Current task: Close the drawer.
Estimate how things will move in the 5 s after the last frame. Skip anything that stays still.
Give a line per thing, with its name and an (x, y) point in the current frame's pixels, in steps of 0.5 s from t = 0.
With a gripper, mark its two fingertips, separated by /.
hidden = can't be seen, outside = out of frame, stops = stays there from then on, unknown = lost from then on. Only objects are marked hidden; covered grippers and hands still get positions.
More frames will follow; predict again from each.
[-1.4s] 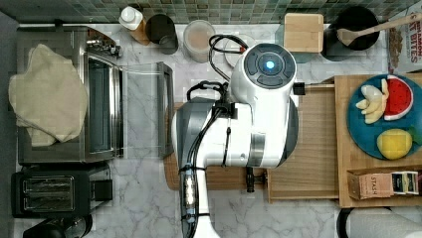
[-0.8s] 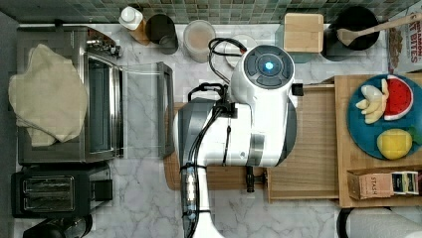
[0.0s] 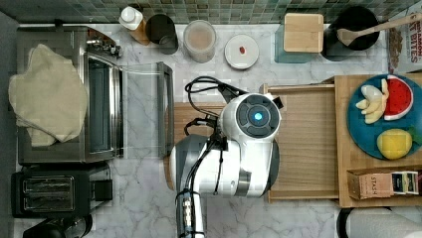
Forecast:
wooden drawer with black handle: (301, 143) (301, 143) (301, 143) (301, 143) (303, 143) (318, 142) (342, 142) (365, 141) (370, 141) stops
gripper: (229, 129)/(224, 127) (225, 137)/(220, 135) (228, 147)/(223, 146) (230, 138)/(225, 138) (238, 146)/(233, 146) (259, 147)/(254, 147) (288, 146)/(283, 146) (317, 145)/(312, 145) stops

